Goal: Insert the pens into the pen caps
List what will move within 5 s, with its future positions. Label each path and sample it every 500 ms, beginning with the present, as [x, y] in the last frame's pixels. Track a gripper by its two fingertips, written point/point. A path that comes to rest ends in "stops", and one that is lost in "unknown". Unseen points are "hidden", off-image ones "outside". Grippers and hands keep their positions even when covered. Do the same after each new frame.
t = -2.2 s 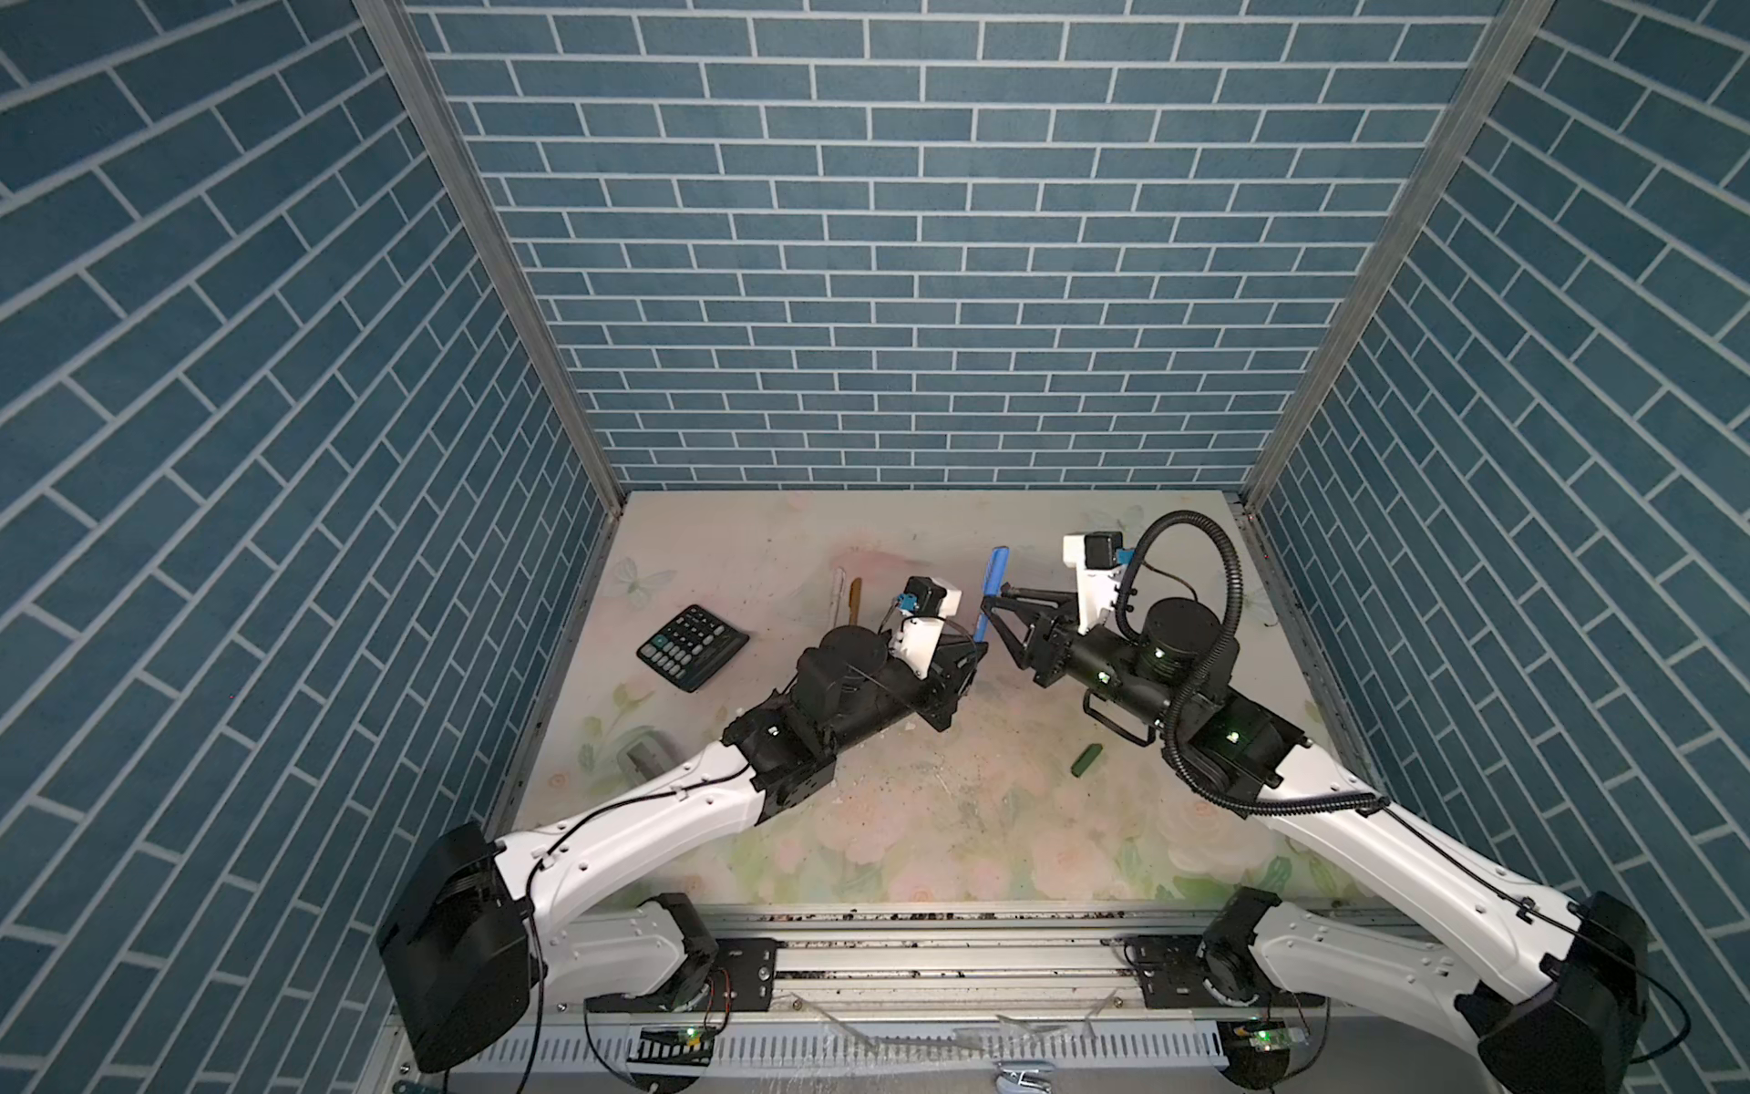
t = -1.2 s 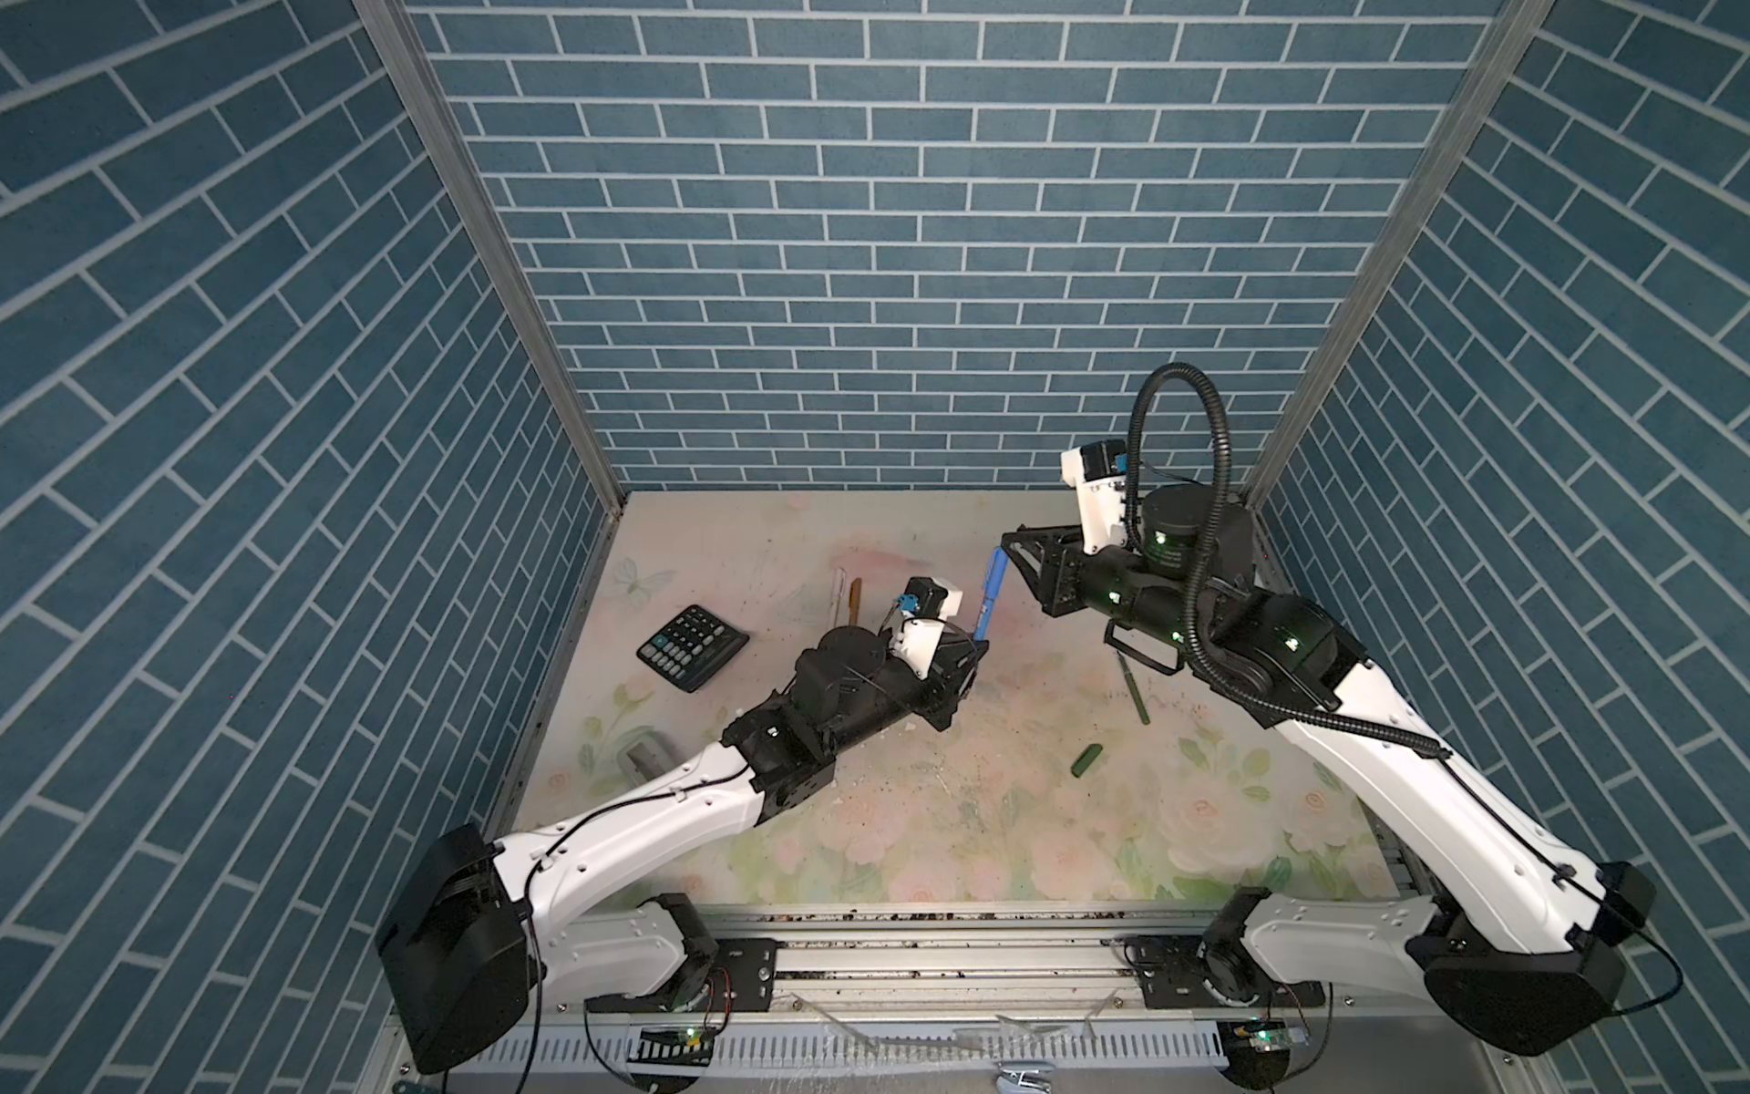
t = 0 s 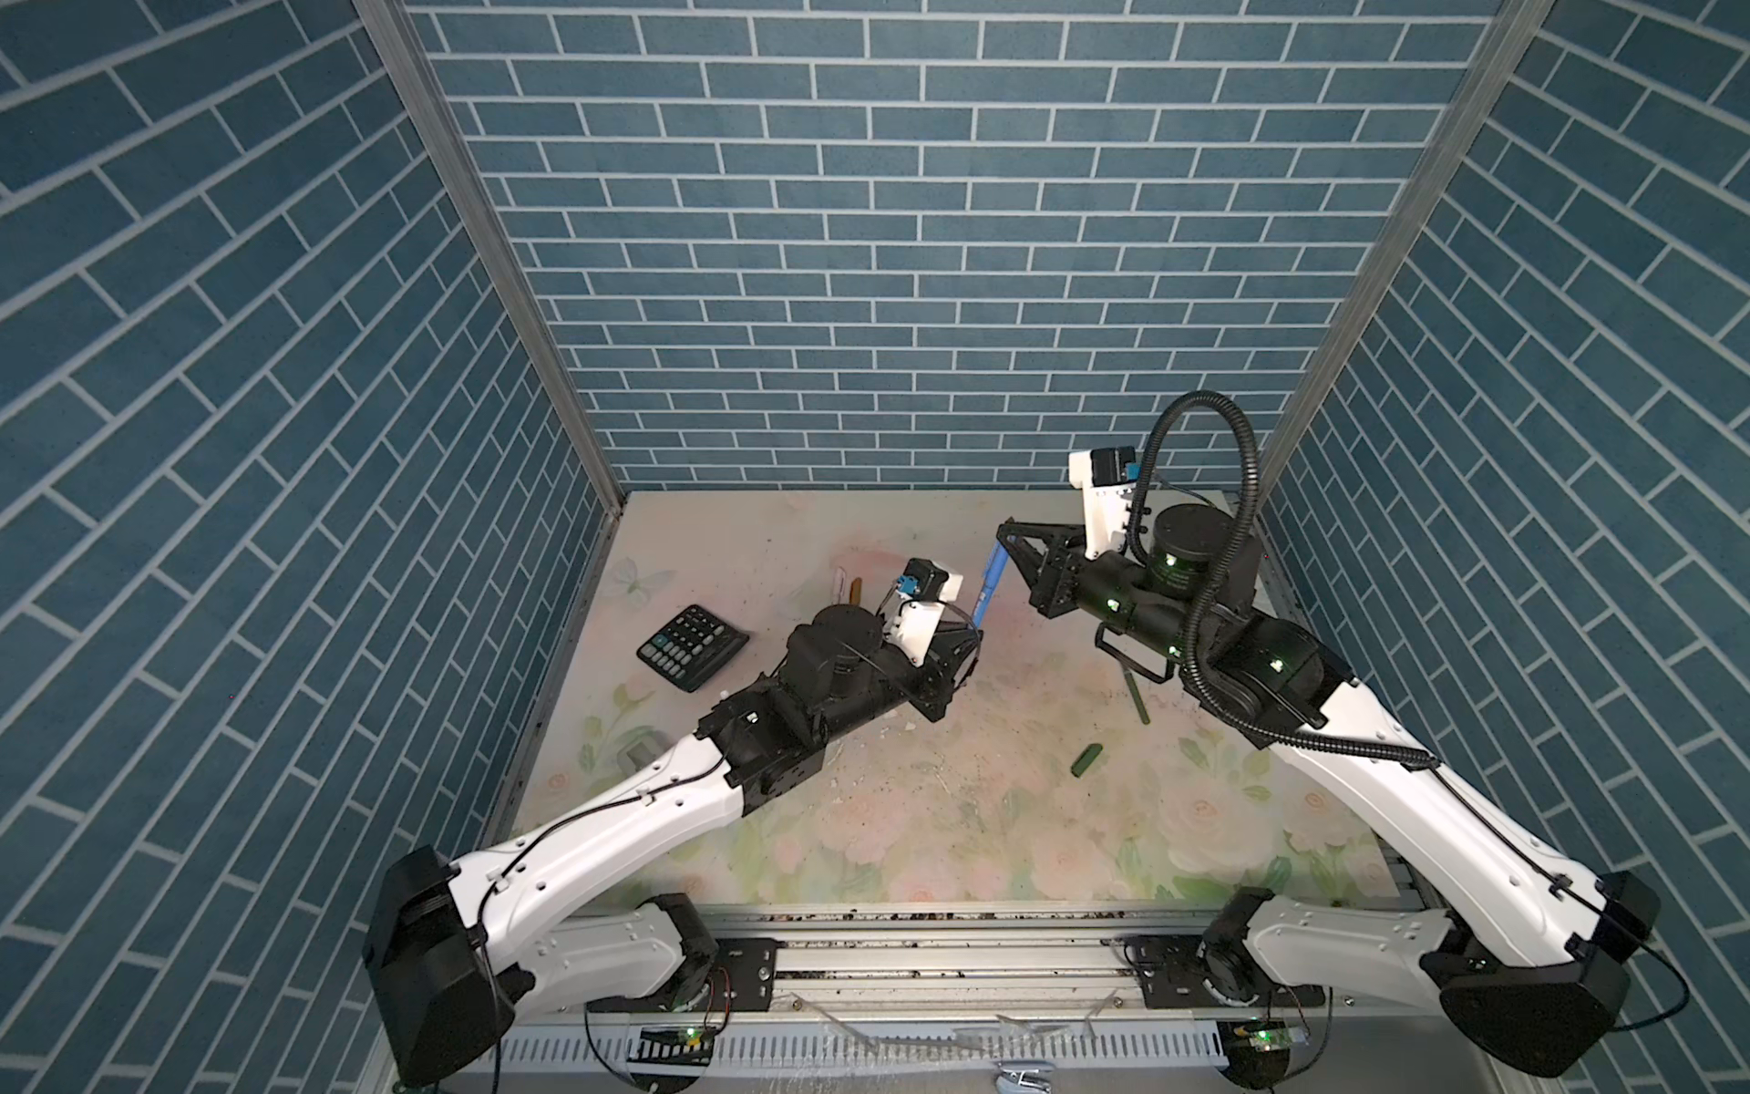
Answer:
blue pen with cap: [987, 588] [993, 574] [998, 559] [987, 557] [967, 556] [972, 557] [979, 544] [984, 536] [957, 592] [946, 613] [963, 622]
robot's left gripper: [974, 625]/[980, 630] [978, 618]/[984, 623] [988, 614]/[994, 619] [978, 605]/[984, 610] [969, 607]/[974, 611] [974, 610]/[979, 614] [962, 597]/[987, 618] [853, 573]/[908, 580] stops
robot's right gripper: [999, 538]/[1004, 537] [1007, 537]/[1012, 536] [1014, 540]/[1021, 539] [1002, 579]/[1019, 573] [991, 589]/[1004, 582] [961, 582]/[971, 577] [964, 577]/[969, 575] [983, 541]/[989, 540] [943, 602]/[950, 603] [932, 620]/[944, 622] [949, 625]/[964, 626]

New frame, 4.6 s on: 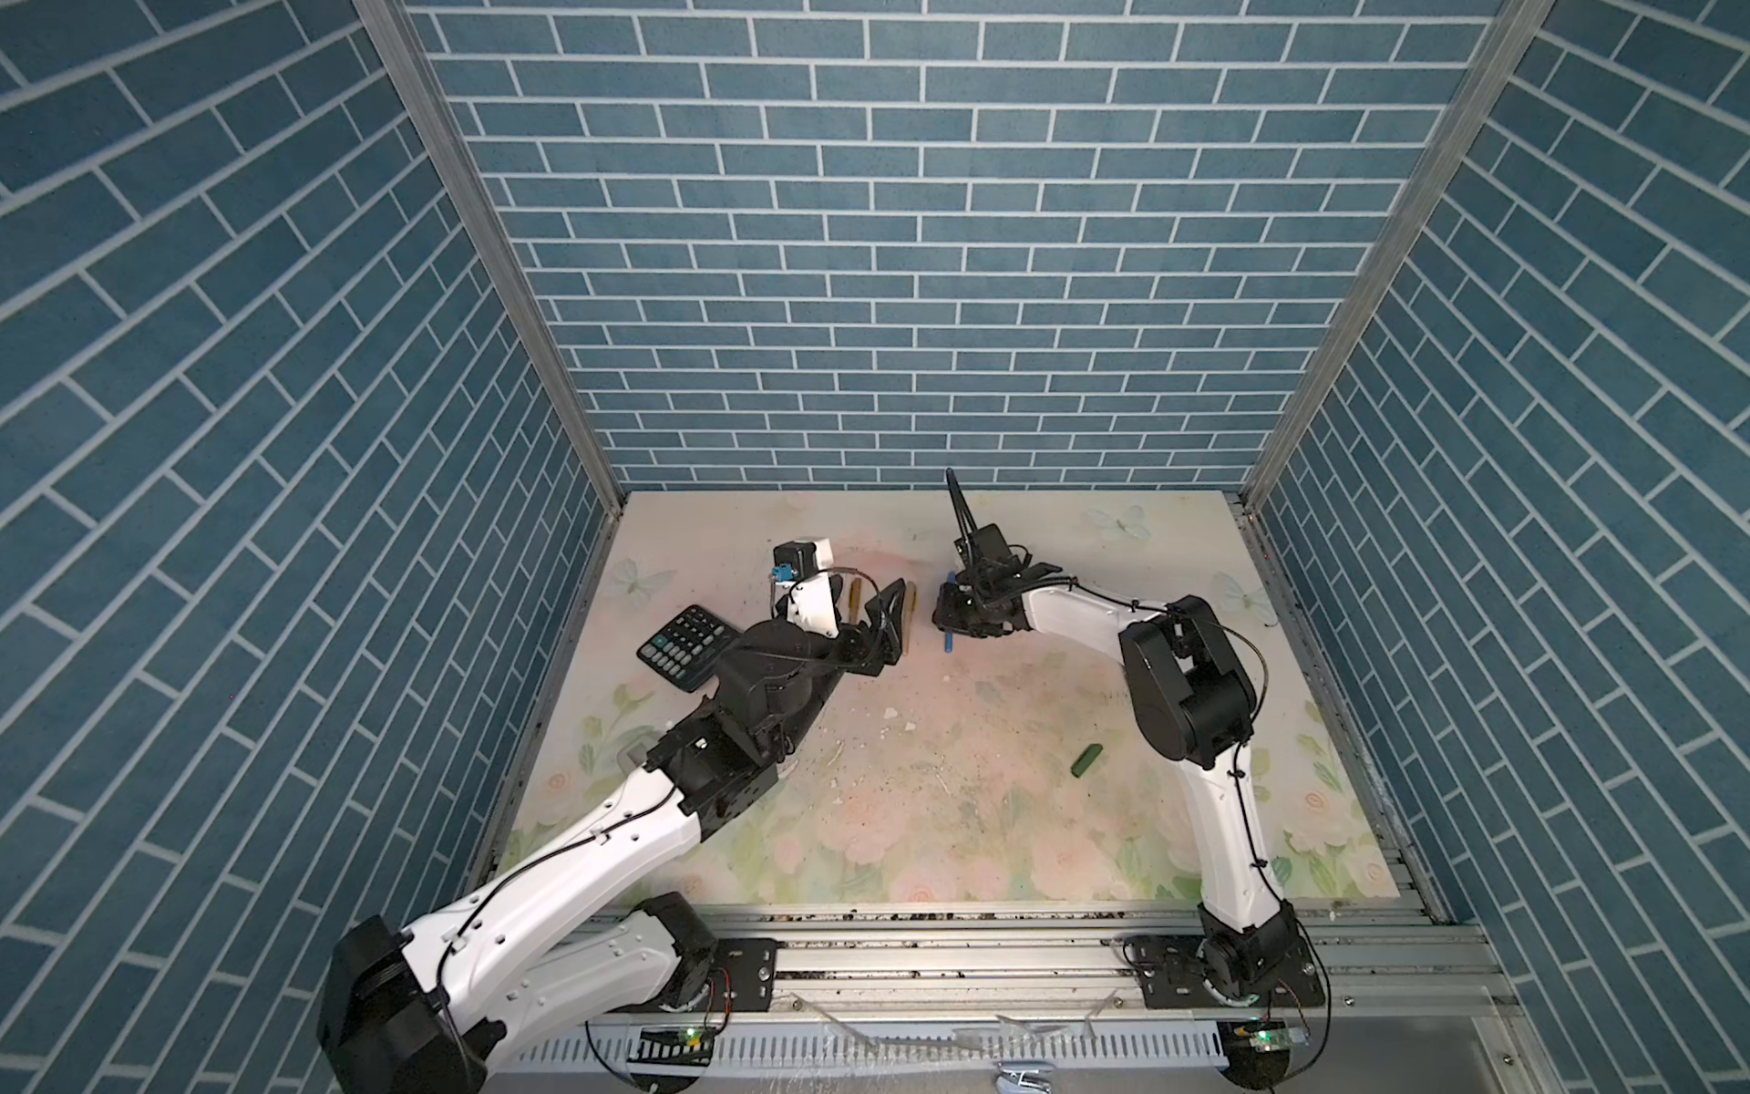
blue pen with cap: [949, 610] [968, 627] [952, 622] [942, 614] [927, 603] [911, 593] [895, 585] [891, 604] stops
robot's left gripper: [844, 576]/[901, 582] [840, 575]/[895, 577] [867, 584]/[911, 581] [921, 597]/[945, 595] [940, 597]/[947, 596] [934, 593]/[940, 593] [897, 566]/[905, 566] [891, 591]/[899, 592] [889, 593]/[903, 594] [891, 542]/[915, 544] [900, 578]/[934, 578]
robot's right gripper: [933, 618]/[949, 621] [959, 637]/[968, 637] [951, 634]/[957, 634] [935, 624]/[940, 624] [930, 627]/[934, 626] [927, 633]/[946, 631] [1000, 679]/[1021, 676] [1053, 708]/[1076, 707] [1070, 719]/[1095, 718] [1096, 702]/[1123, 705] [1123, 660]/[1151, 663]

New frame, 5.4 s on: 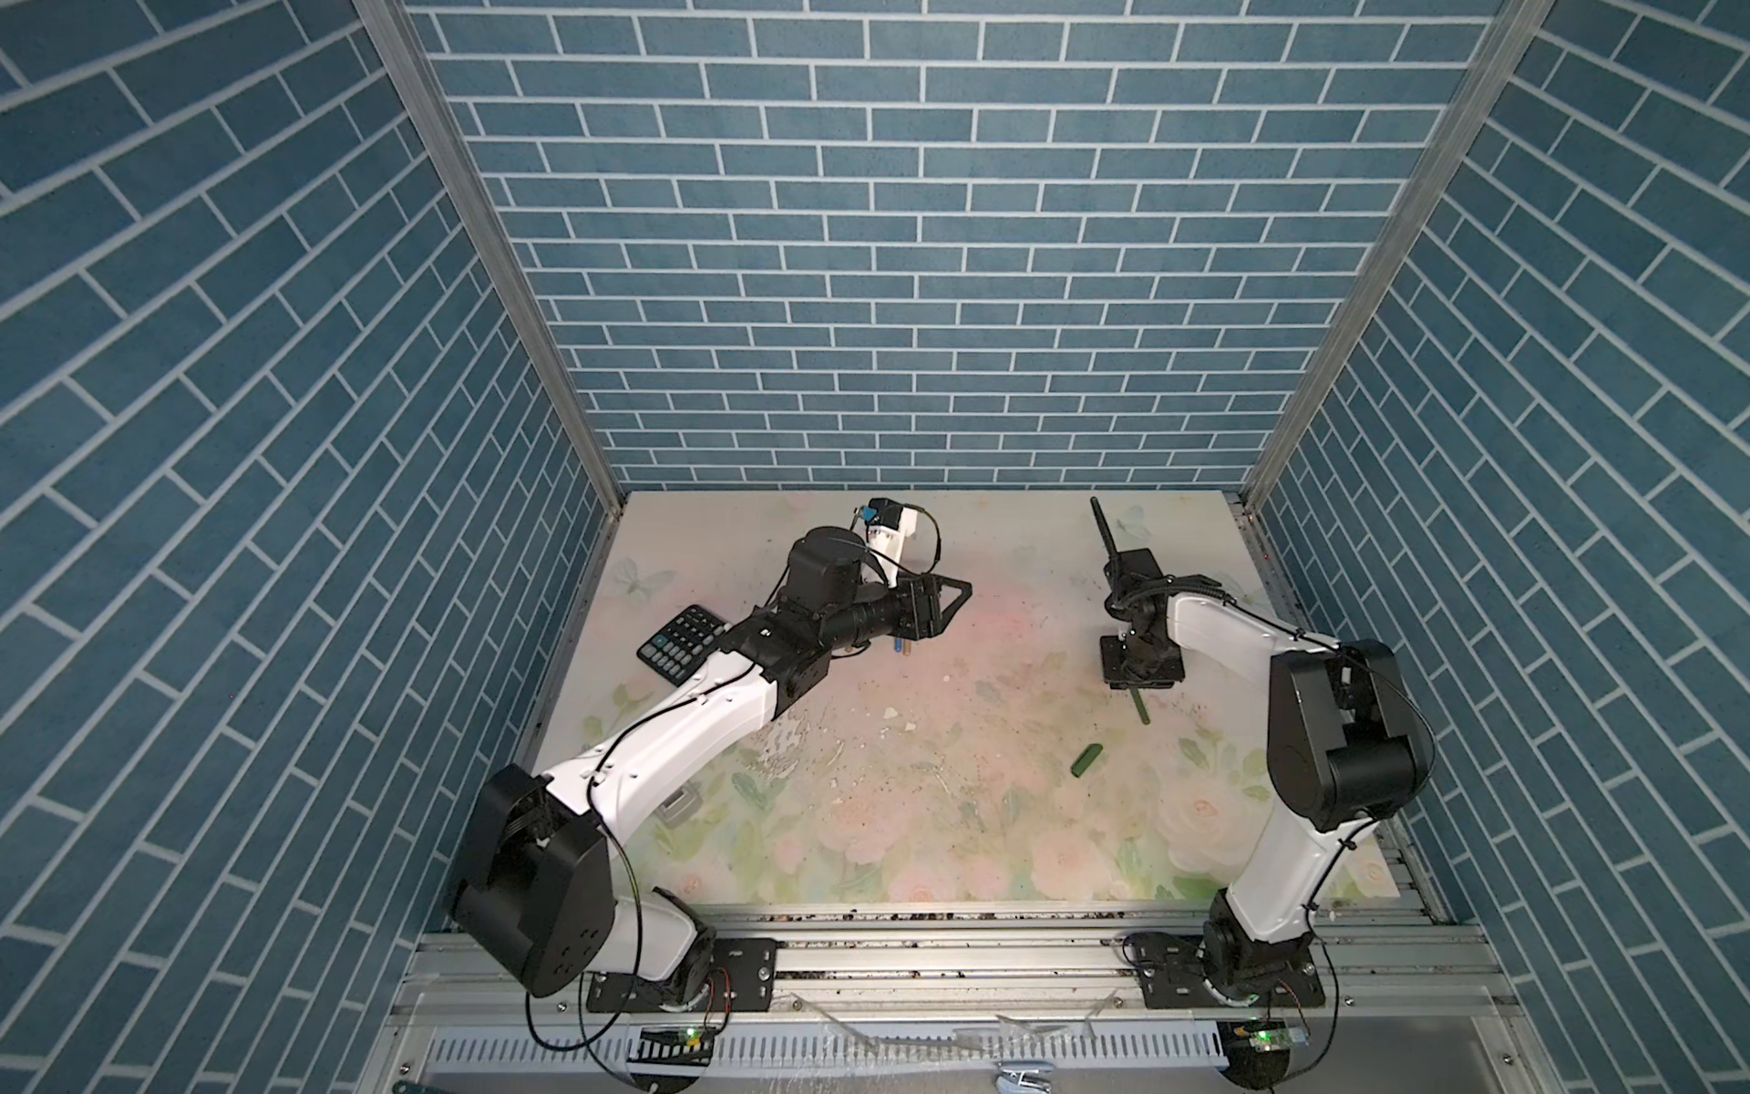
green pen: [1132, 686] [1135, 686] [1129, 676] [1113, 641] [1079, 601] [1036, 593] [1018, 586] [1001, 579] [973, 569] stops
robot's left gripper: [940, 583]/[971, 587] [941, 582]/[972, 586] [943, 581]/[974, 585] [966, 580]/[991, 589] [1012, 620]/[1027, 630] [1028, 633]/[1038, 643] [1029, 635]/[1034, 638] [1016, 623]/[1020, 626] [979, 600]/[984, 604] [954, 595]/[959, 599] [967, 606]/[972, 610]
robot's right gripper: [1119, 683]/[1144, 683] [1126, 685]/[1139, 686] [1122, 682]/[1128, 683] [1119, 637]/[1124, 638] [1059, 591]/[1064, 591] [1032, 594]/[1037, 594] [1024, 593]/[1028, 593] [1026, 598]/[1042, 600] [1083, 628]/[1103, 632] [1099, 720]/[1115, 726] [1087, 746]/[1102, 753]

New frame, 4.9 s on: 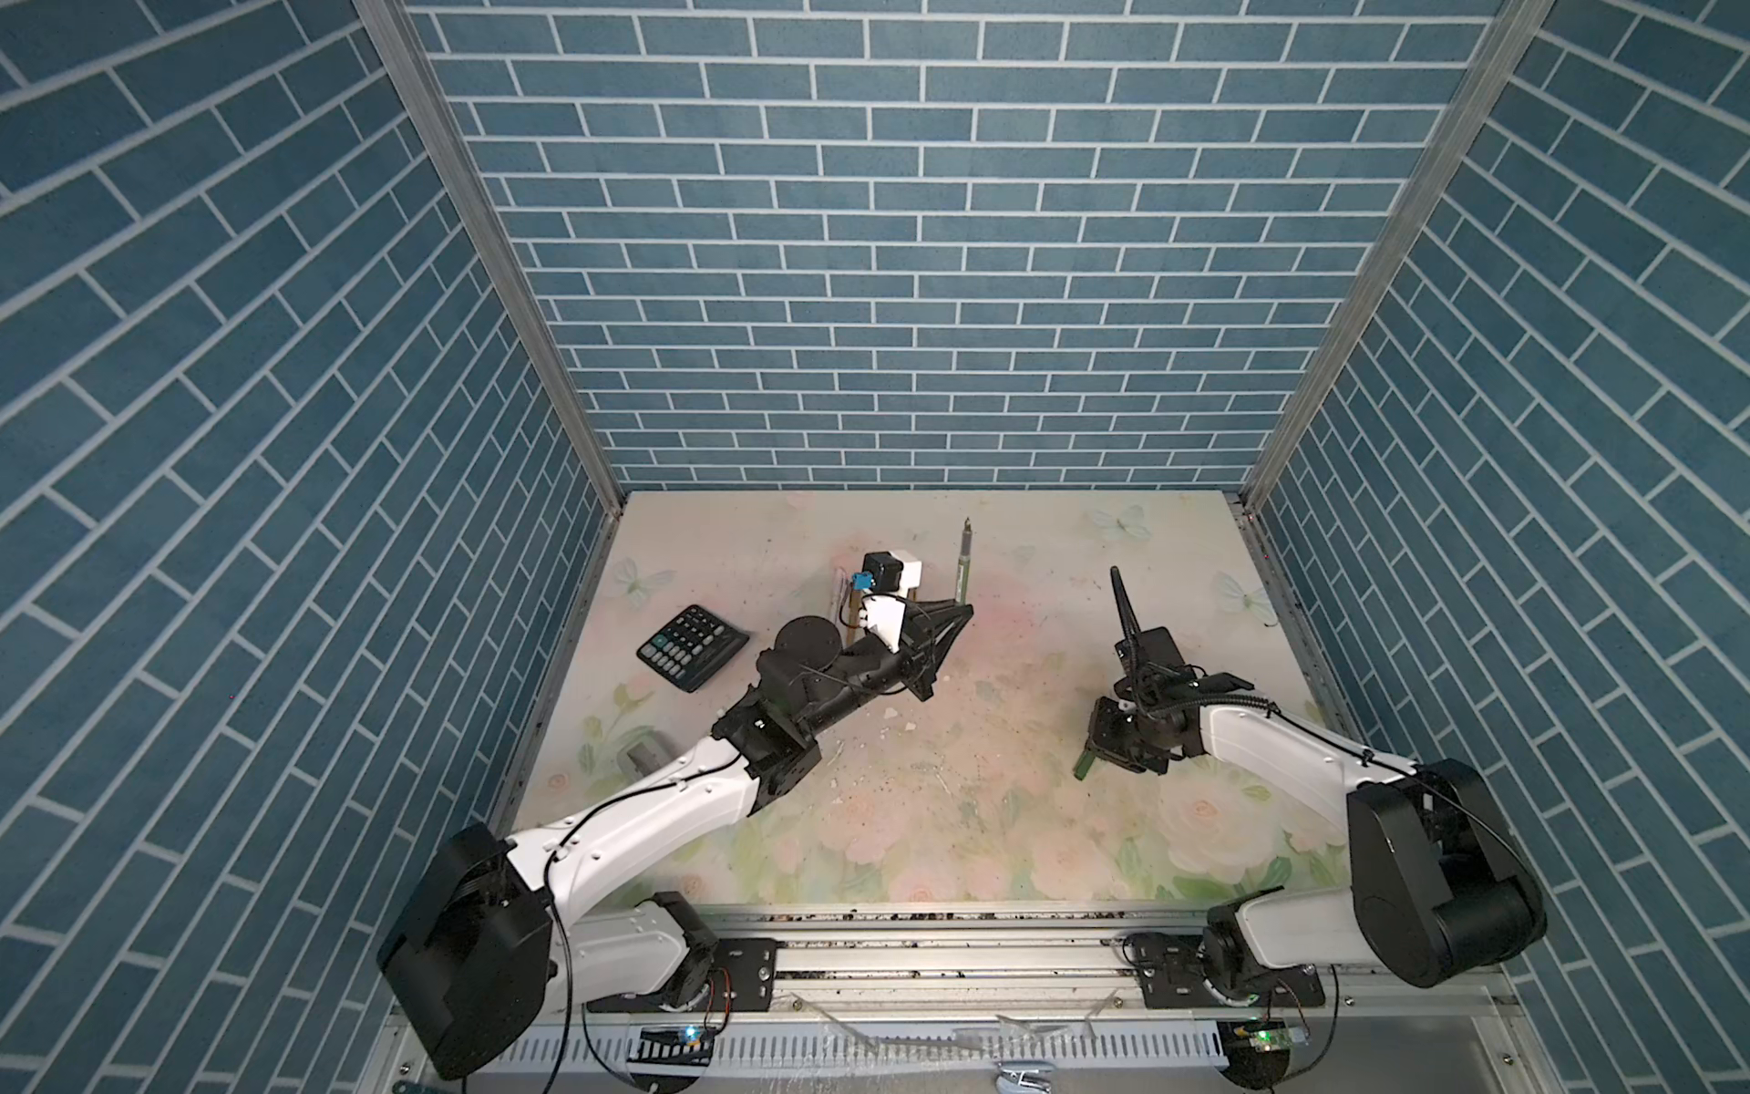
green pen: [962, 569] [965, 572] [965, 570] [965, 570] [968, 574] [973, 579] [978, 584] [985, 589] stops
green pen cap: [1086, 760] [1086, 760] [1087, 760] [1084, 757] [1075, 728] [1064, 677] [1056, 627] [1057, 579] [1049, 538] [1021, 520] [1016, 520]
robot's left gripper: [966, 605]/[971, 609] [969, 606]/[974, 610] [969, 607]/[974, 611] [970, 606]/[975, 610] [970, 607]/[975, 611] [972, 610]/[977, 614] [978, 620]/[983, 624] [987, 629]/[992, 633] stops
robot's right gripper: [1088, 747]/[1102, 753] [1088, 749]/[1101, 755] [1085, 752]/[1095, 757] [1079, 747]/[1088, 751] [1079, 743]/[1086, 745] [1069, 670]/[1075, 671] [1055, 602]/[1062, 602] [1062, 562]/[1068, 561] [1052, 514]/[1058, 513] [1017, 505]/[1023, 504] [1016, 501]/[1022, 500]

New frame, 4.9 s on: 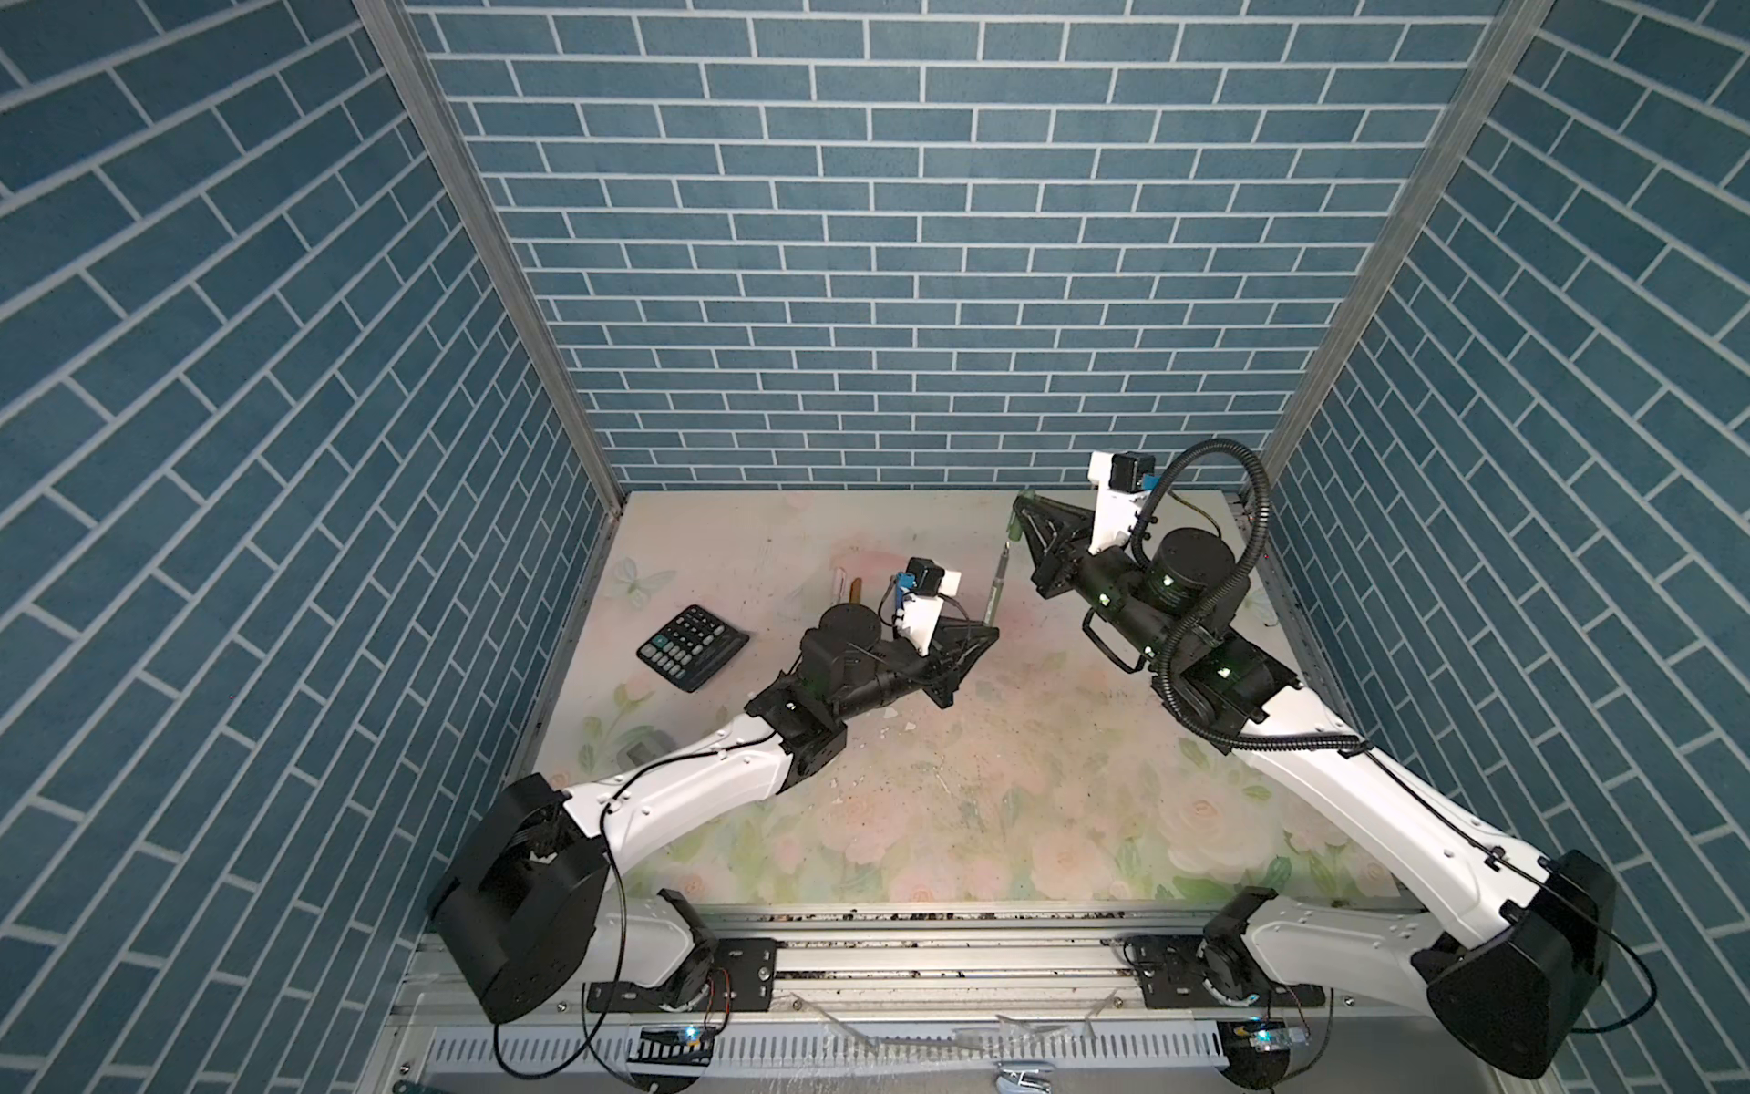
robot's right gripper: [1018, 501]/[1024, 500] [1014, 502]/[1020, 501] [1014, 504]/[1020, 502] [1018, 500]/[1024, 498] [1020, 500]/[1026, 499] [1015, 507]/[1022, 505] [1011, 522]/[1017, 521] [1014, 533]/[1019, 532] stops

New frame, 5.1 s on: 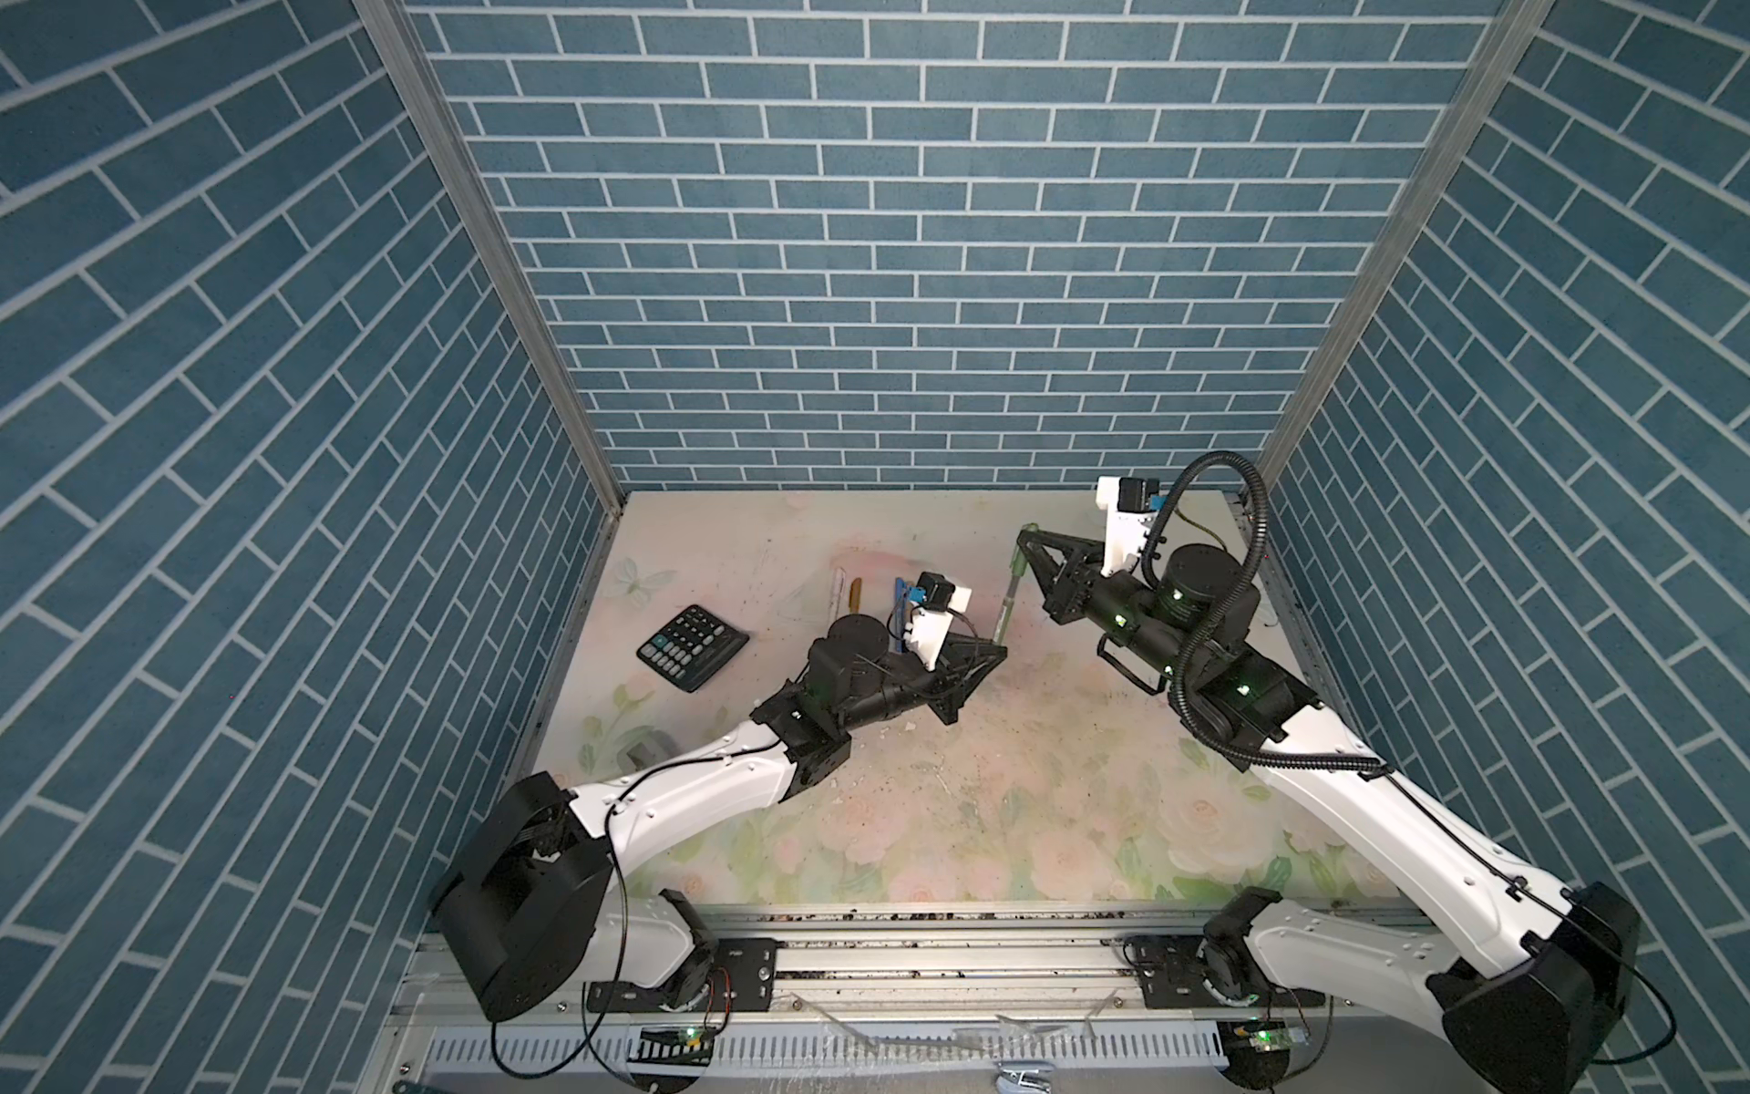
green pen: [1006, 607] [1003, 607] [998, 596] [999, 595] [1000, 596] [997, 593] [997, 584] [1002, 574] stops
robot's left gripper: [1001, 646]/[1005, 650] [1001, 642]/[1005, 646] [997, 635]/[1001, 639] [996, 633]/[1001, 637] [995, 634]/[1000, 638] [994, 633]/[998, 638] [992, 614]/[997, 618] [993, 607]/[998, 611] [996, 595]/[1001, 599] stops
robot's right gripper: [1020, 537]/[1026, 536] [1009, 556]/[1015, 555] [1004, 584]/[1017, 580] [1018, 590]/[1029, 587] [1009, 543]/[1025, 537] [1007, 543]/[1012, 541] [1010, 533]/[1014, 531] [1017, 531]/[1022, 529] [1021, 522]/[1025, 520] stops

